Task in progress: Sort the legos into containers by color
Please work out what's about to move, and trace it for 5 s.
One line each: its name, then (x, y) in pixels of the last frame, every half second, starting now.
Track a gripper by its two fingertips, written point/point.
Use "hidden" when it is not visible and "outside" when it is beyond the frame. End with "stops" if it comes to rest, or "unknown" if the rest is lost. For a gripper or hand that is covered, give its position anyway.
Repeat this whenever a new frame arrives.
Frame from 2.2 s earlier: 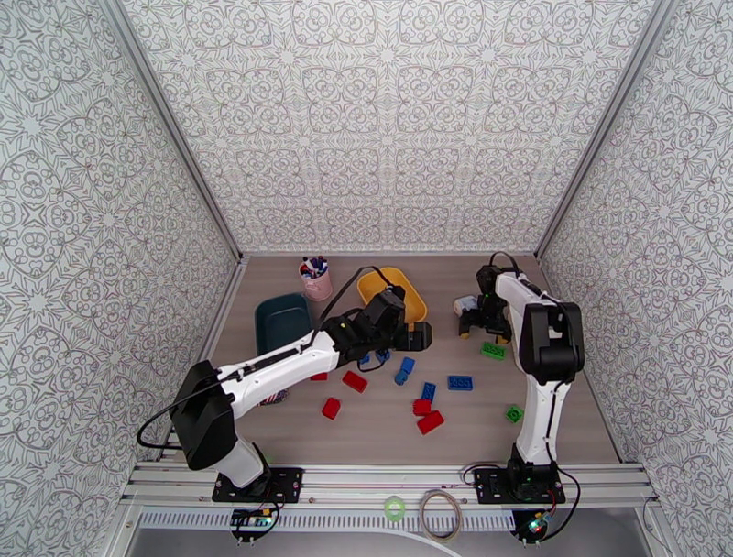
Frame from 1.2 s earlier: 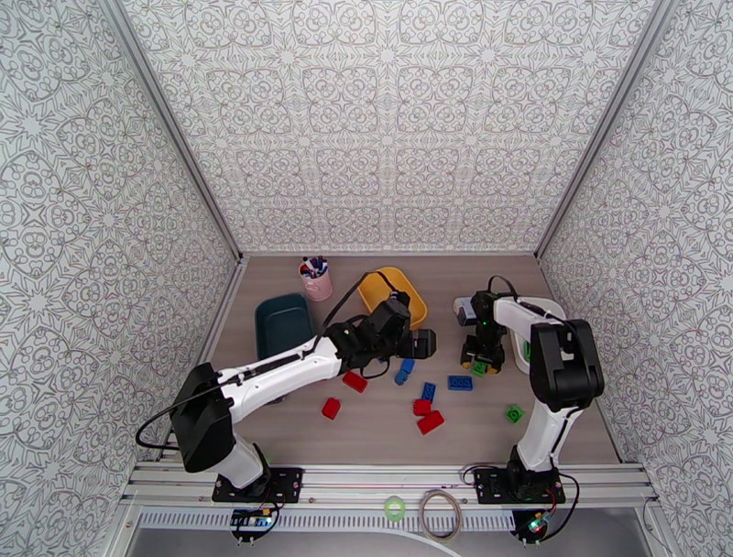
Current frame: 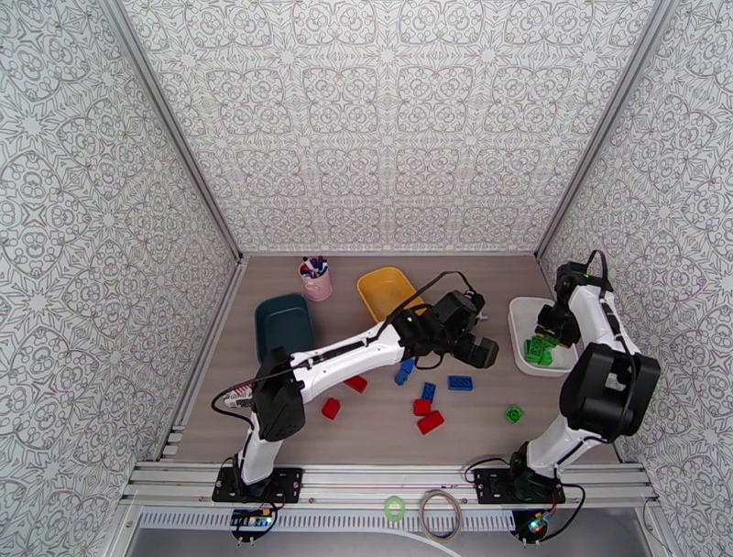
long green lego brick: (547, 339) (557, 352) hidden hidden (557, 352) (557, 352) hidden hidden hidden hidden hidden
long blue lego brick: (460, 383) (460, 383) (460, 383) (460, 383) (460, 383) hidden hidden (463, 377) (439, 352) (416, 326) (391, 306)
left gripper: (472, 361)/(480, 344) (440, 356)/(446, 339) (400, 369)/(401, 352) (387, 381)/(387, 363) (373, 392)/(373, 374) (369, 389)/(368, 370) (370, 383)/(368, 365) (372, 378)/(369, 360) (371, 354)/(367, 337) (370, 331)/(364, 315) (365, 324)/(361, 308)
right gripper: (541, 334)/(557, 340) (527, 317)/(558, 336) (472, 331)/(502, 340) (468, 363)/(499, 374) (465, 395)/(496, 407) (451, 398)/(493, 405) (454, 385)/(482, 390) (456, 371)/(472, 376) (437, 339)/(453, 347) (419, 307)/(433, 318) (408, 288)/(423, 301)

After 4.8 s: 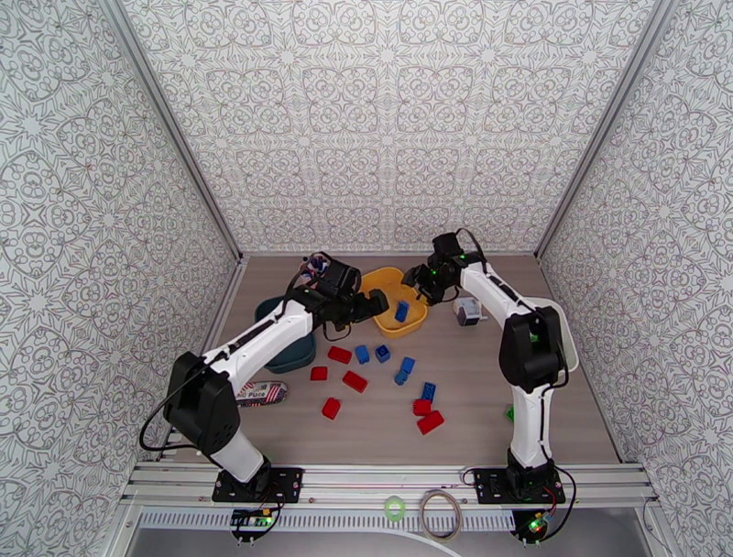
medium blue lego brick: (428, 392) (428, 392) (428, 392) hidden hidden hidden hidden (402, 299) stops
left gripper: (369, 316)/(363, 301) (384, 348)/(388, 336) (415, 387)/(433, 383) (418, 392)/(434, 390) (421, 396)/(436, 396) (417, 367)/(432, 369) (395, 324)/(412, 323) (377, 290)/(397, 285) (348, 320)/(370, 316) (346, 353)/(370, 351) (348, 358)/(371, 354)
right gripper: (408, 288)/(421, 300) (432, 319)/(448, 333) (473, 372)/(490, 385) (477, 384)/(495, 398) (480, 396)/(501, 410) (472, 382)/(494, 401) (449, 355)/(468, 373) (427, 335)/(444, 350) (424, 343)/(442, 355) (407, 359)/(427, 367) (412, 362)/(434, 368)

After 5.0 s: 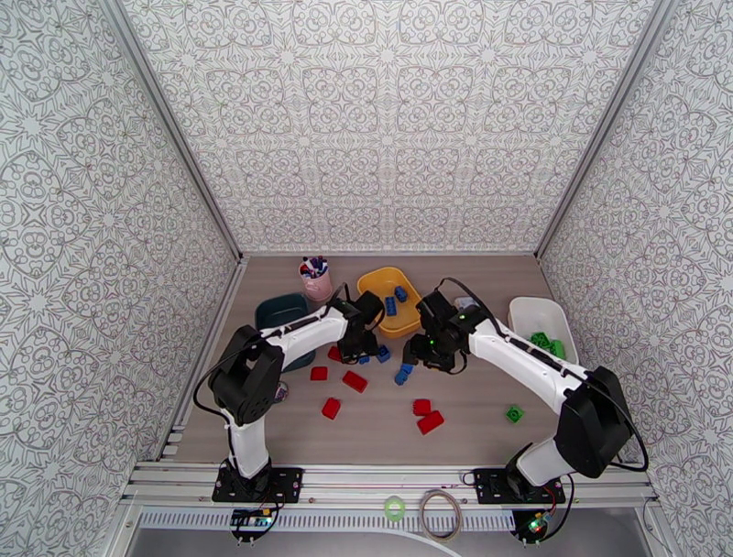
small blue lego brick: (363, 355) (364, 355) (365, 350) (368, 324) (381, 315) (399, 324) stops
left gripper: (348, 358)/(371, 354) (353, 357)/(371, 354) (357, 351)/(372, 349) (360, 326)/(374, 321) (366, 303)/(382, 295) (369, 302)/(390, 295) (368, 328)/(390, 325) (371, 355)/(395, 353) (373, 355)/(392, 352) stops
right gripper: (412, 362)/(434, 368) (412, 363)/(434, 369) (412, 361)/(433, 367) (410, 349)/(430, 358) (412, 340)/(431, 351) (418, 339)/(438, 351) (426, 347)/(447, 359) (439, 362)/(459, 372) stops

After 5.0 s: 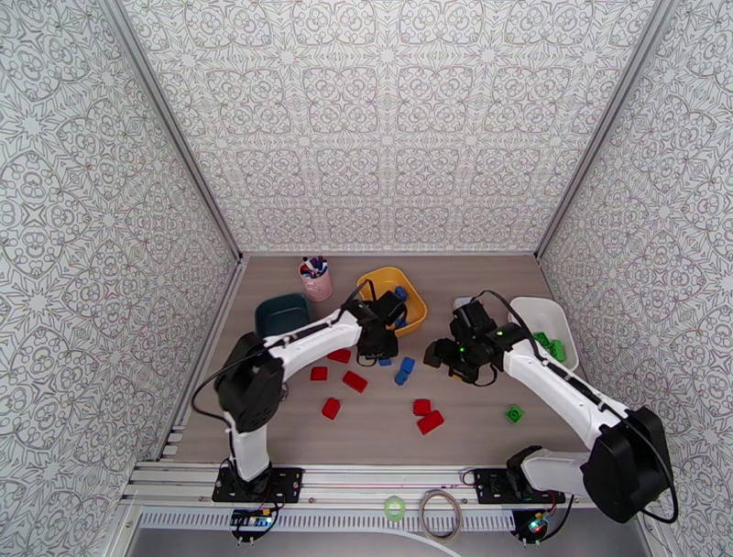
small blue lego brick: (385, 359) (396, 329) (405, 305) stops
small blue lego brick: (401, 377) (401, 377) (401, 377) (401, 377) (401, 377) hidden hidden hidden hidden (387, 311) (387, 311)
left gripper: (377, 358)/(392, 356) (378, 323)/(396, 317) (378, 300)/(399, 292) (375, 331)/(397, 330) (384, 371)/(404, 376) (390, 376)/(409, 382) (392, 376)/(407, 381) (388, 359)/(401, 363) (377, 312)/(389, 313) (373, 304)/(392, 302) (353, 356)/(367, 347)
right gripper: (435, 364)/(456, 374) (430, 356)/(449, 368) (427, 350)/(446, 365) (434, 362)/(455, 376) (445, 382)/(465, 395) (450, 390)/(472, 403) (449, 389)/(470, 403) (444, 382)/(465, 396) (434, 364)/(455, 379) (432, 359)/(453, 373) (414, 370)/(436, 379)

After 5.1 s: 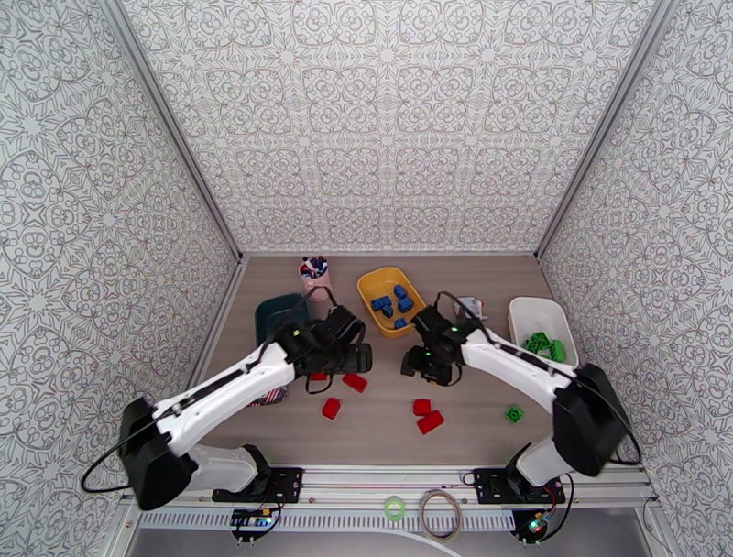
small blue lego brick: hidden hidden hidden (408, 367) (416, 370) (415, 330) (397, 318) stops
left gripper: (348, 368)/(361, 358) (340, 367)/(351, 355) (332, 365)/(342, 353) (326, 364)/(336, 351) (331, 362)/(341, 350) (349, 343)/(360, 330) (334, 357)/(350, 347) (320, 377)/(342, 372) (315, 402)/(341, 400) (320, 408)/(343, 407) (325, 408)/(344, 408)
right gripper: (410, 372)/(432, 380) (406, 370)/(426, 376) (403, 367)/(420, 372) (401, 365)/(416, 370) (408, 369)/(423, 374) (408, 329)/(423, 334) (396, 296)/(417, 303) (397, 302)/(419, 309) (394, 346)/(420, 349) (394, 364)/(421, 366) (395, 374)/(422, 375)

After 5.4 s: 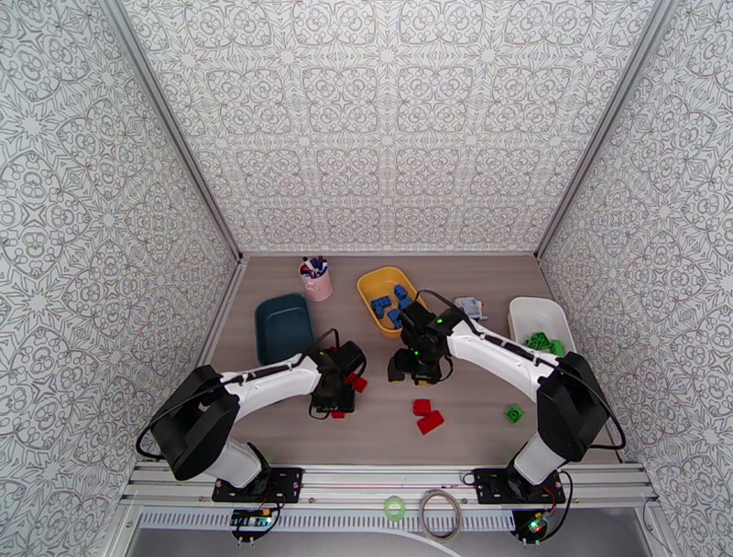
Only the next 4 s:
medium red lego brick: (338, 409) (338, 391) (327, 371) (314, 351) (301, 330) (301, 330) (300, 330) hidden hidden
long red lego brick: (355, 382) (355, 382) (355, 382) (355, 382) (355, 382) (355, 382) (356, 379) (357, 371) (359, 364)
left gripper: (330, 409)/(346, 409) (330, 392)/(346, 390) (316, 373)/(334, 367) (299, 354)/(319, 344) (282, 335)/(304, 320) (319, 368)/(341, 354) (343, 384)/(365, 372) (346, 377)/(366, 367) (349, 369)/(367, 361)
right gripper: (396, 382)/(423, 383) (386, 367)/(410, 369) (375, 362)/(399, 362) (364, 359)/(389, 357) (353, 355)/(378, 352) (393, 350)/(419, 350) (417, 347)/(442, 349) stops

